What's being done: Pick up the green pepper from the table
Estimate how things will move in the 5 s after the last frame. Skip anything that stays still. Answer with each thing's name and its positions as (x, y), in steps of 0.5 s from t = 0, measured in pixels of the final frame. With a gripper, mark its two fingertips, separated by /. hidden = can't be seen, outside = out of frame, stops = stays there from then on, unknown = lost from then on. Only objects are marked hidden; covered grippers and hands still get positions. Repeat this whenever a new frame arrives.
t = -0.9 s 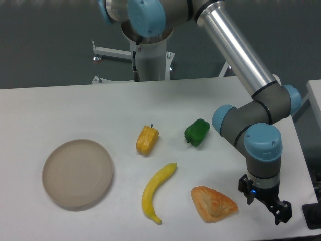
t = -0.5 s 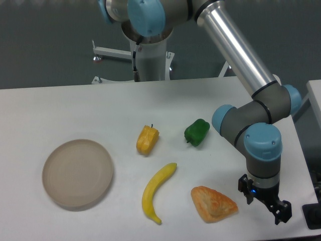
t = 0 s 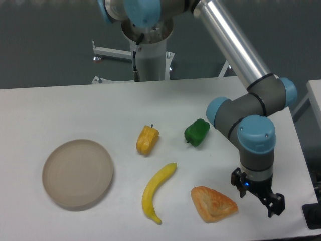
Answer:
green pepper: (197, 133) (197, 133) (197, 133) (197, 133) (197, 133) (197, 133) (197, 133) (197, 133) (210, 135) (223, 138) (236, 141)
gripper: (271, 214)/(245, 196) (260, 185)/(234, 168) (253, 155)/(228, 141) (235, 140)/(211, 128) (223, 135)/(200, 122) (214, 133)/(192, 120) (211, 135)/(189, 122) (207, 135)/(190, 124) (206, 135)/(198, 130) (225, 139)/(216, 134) (245, 142)/(236, 137)

